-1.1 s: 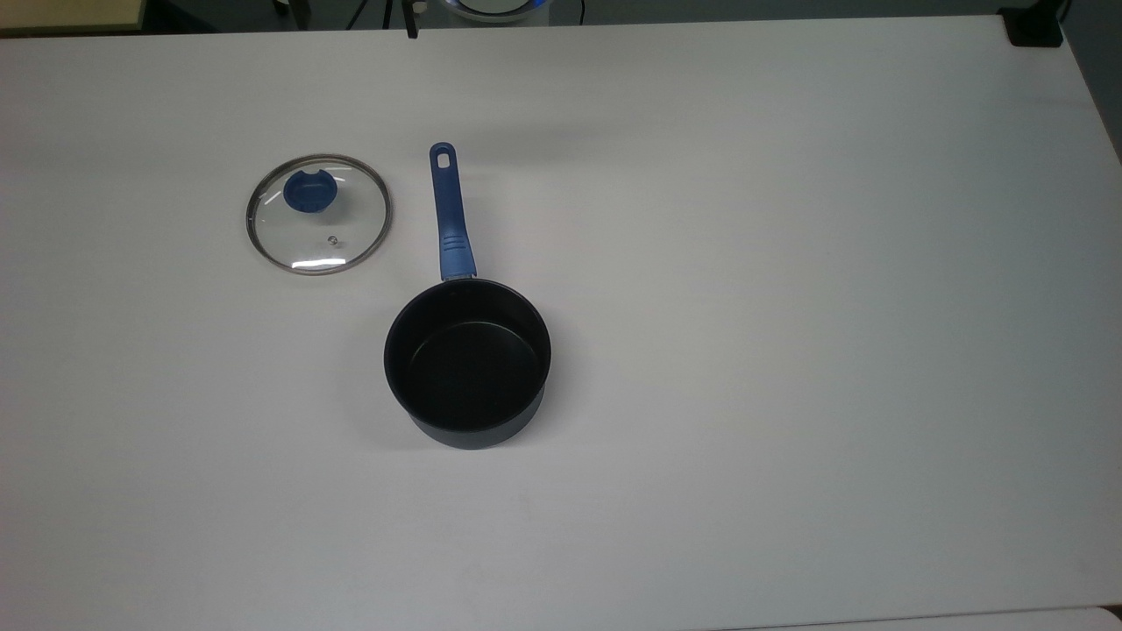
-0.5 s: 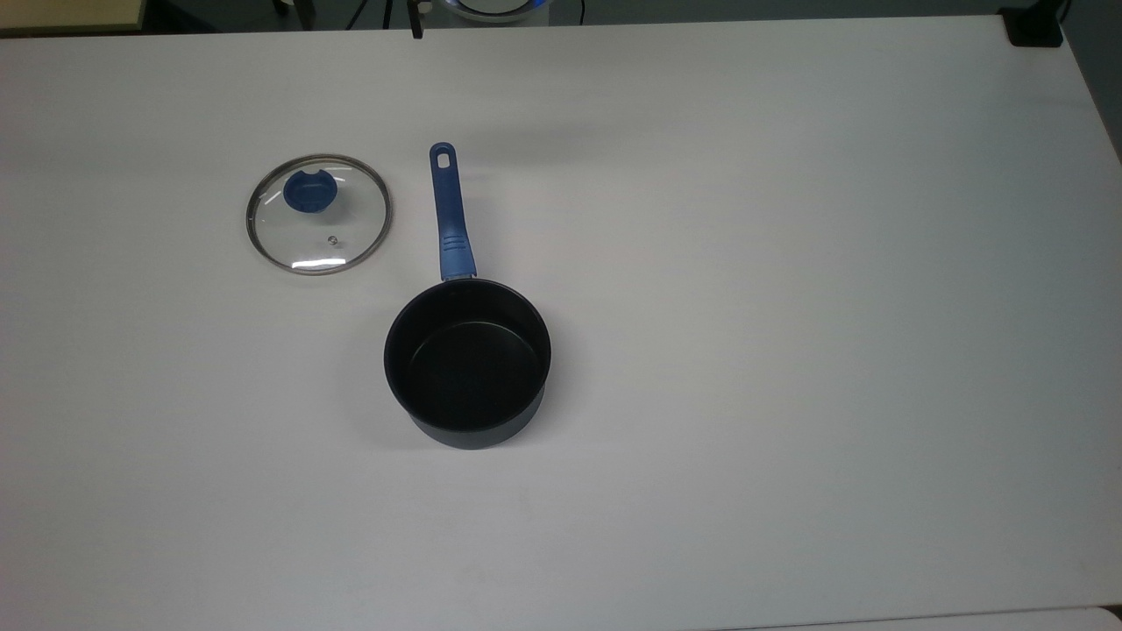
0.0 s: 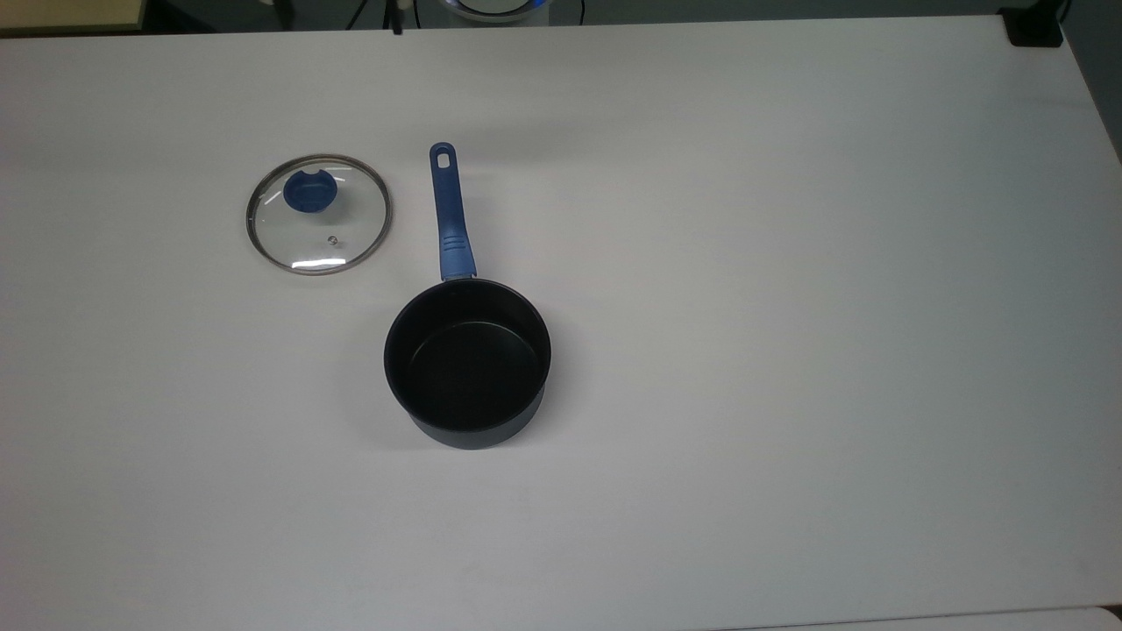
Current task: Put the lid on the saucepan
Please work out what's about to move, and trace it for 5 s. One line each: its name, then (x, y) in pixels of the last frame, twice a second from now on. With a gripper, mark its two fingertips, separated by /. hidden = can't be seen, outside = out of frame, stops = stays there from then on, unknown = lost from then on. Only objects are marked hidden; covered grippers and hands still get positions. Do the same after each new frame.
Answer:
glass lid with blue knob: (319, 212) (319, 212) (319, 212) (327, 214) (308, 214) (343, 246) (409, 295) (467, 353) stops
robot gripper: (287, 28)/(398, 33) (231, 74)/(333, 67) (243, 162)/(329, 161) (287, 193)/(357, 203) (270, 193)/(333, 207) (303, 221)/(370, 237) (368, 267)/(439, 282) (430, 323)/(499, 336) (429, 331)/(511, 345) (351, 201)/(457, 219) (309, 56)/(417, 72)

